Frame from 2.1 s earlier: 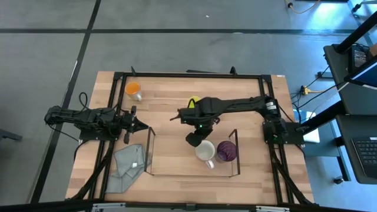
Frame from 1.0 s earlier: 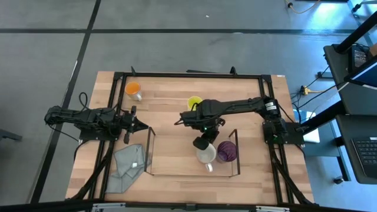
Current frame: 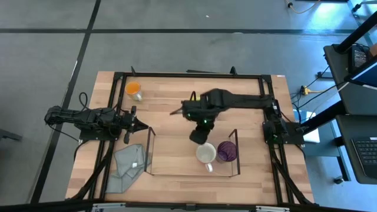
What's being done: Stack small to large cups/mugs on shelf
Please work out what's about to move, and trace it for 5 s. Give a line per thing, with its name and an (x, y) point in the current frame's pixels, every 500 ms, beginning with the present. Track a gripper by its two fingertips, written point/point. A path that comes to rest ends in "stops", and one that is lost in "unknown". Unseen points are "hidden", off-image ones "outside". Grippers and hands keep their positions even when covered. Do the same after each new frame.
robot's right gripper: (202, 137)/(202, 137) (211, 163)/(211, 163) (212, 168)/(212, 168) (214, 175)/(214, 175) (215, 180)/(215, 180) (213, 175)/(213, 175) (211, 172)/(212, 172) (210, 171)/(210, 170) (202, 178)/(202, 178) (189, 153)/(189, 153) (193, 130)/(193, 130)

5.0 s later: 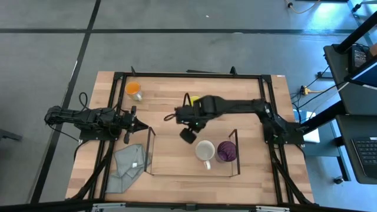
robot's right gripper: (193, 130)/(193, 130) (201, 134)/(201, 134) (207, 140)/(207, 140) (208, 143)/(208, 143) (207, 135)/(207, 135) (186, 117)/(186, 117) (170, 96)/(171, 95) (166, 88)/(167, 86) (173, 81)/(173, 80) (171, 76)/(172, 75) (168, 78)/(169, 77)

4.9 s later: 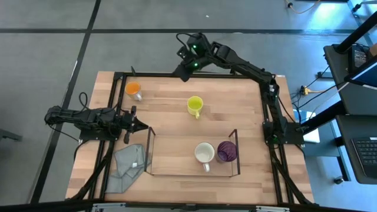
yellow-green mug: (195, 107) (195, 107) (195, 107) (195, 107) (195, 107) (195, 107) (195, 107) (195, 107) (194, 107) (185, 109) (171, 109)
robot's left gripper: (149, 127)/(148, 128) (148, 115)/(147, 115) (123, 84)/(123, 84) (115, 79)/(115, 79) (118, 95)/(118, 95) (118, 92)/(118, 92) stops
robot's right gripper: (170, 76)/(170, 76) (180, 69)/(181, 68) (185, 69)/(186, 67) (185, 68)/(187, 67) (186, 67)/(187, 66) (190, 77)/(191, 75) (202, 87)/(203, 86) (207, 93)/(207, 93) (204, 104)/(204, 104) (195, 109)/(195, 109) (174, 108)/(174, 108)

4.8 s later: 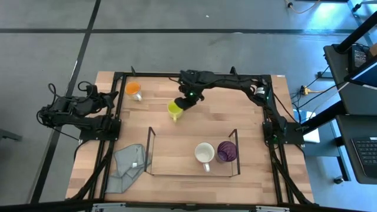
yellow-green mug: (175, 110) (166, 108) stops
robot's left gripper: (118, 92)/(118, 92) (120, 93)/(120, 93) (129, 105)/(129, 105) (132, 75)/(132, 75) (142, 45)/(142, 45) (126, 50)/(126, 50) (132, 41)/(132, 41) (143, 61)/(143, 61) (128, 90)/(128, 90) (133, 83)/(133, 83) (135, 76)/(135, 76)
robot's right gripper: (184, 110)/(184, 110) (170, 112)/(170, 112) (154, 80)/(154, 80) (159, 66)/(159, 66) (159, 68)/(159, 68) (161, 69)/(161, 69) (163, 66)/(163, 66) (165, 61)/(165, 61) (167, 62)/(167, 62) (168, 64)/(168, 64) (169, 68)/(170, 68)

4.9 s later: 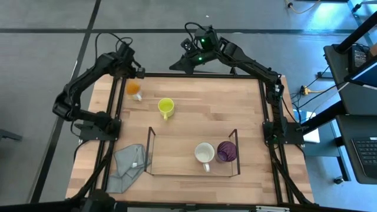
robot's left gripper: (134, 76)/(134, 76) (137, 80)/(137, 80) (142, 82)/(142, 82) (140, 89)/(140, 89) (135, 87)/(139, 88) (136, 88)/(141, 89) (138, 90)/(142, 92) (140, 89)/(142, 90) stops
robot's right gripper: (169, 68)/(169, 68) (169, 68)/(170, 68) (170, 70)/(170, 69) (171, 72)/(171, 72) (172, 74)/(172, 74) (174, 76)/(174, 76) (174, 76)/(174, 76) (174, 76)/(174, 76) (174, 74)/(174, 74) (183, 60)/(183, 60) (184, 60)/(184, 59)

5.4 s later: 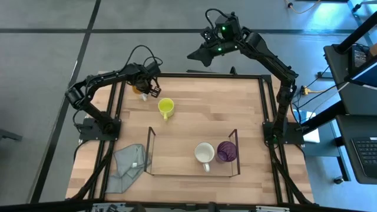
mug with orange interior: (139, 91) (155, 91) (170, 91) (180, 95) (181, 105) (181, 117) (181, 131) (181, 143) (182, 149) (182, 156) (183, 157)
robot's left gripper: (147, 91)/(147, 91) (161, 79)/(161, 79) (182, 85)/(182, 85) (188, 97)/(188, 97) (188, 105)/(188, 105) (187, 119)/(187, 119) (187, 128)/(187, 128) (184, 145)/(184, 145) (184, 153)/(184, 153) (185, 155)/(185, 155) (186, 157)/(186, 158)
robot's right gripper: (187, 57)/(187, 57) (189, 54)/(189, 54) (208, 35)/(208, 35) (211, 36)/(211, 36) (211, 37)/(211, 37) (212, 43)/(212, 43) (209, 51)/(209, 51) (209, 50)/(209, 50) (211, 52)/(211, 52) stops

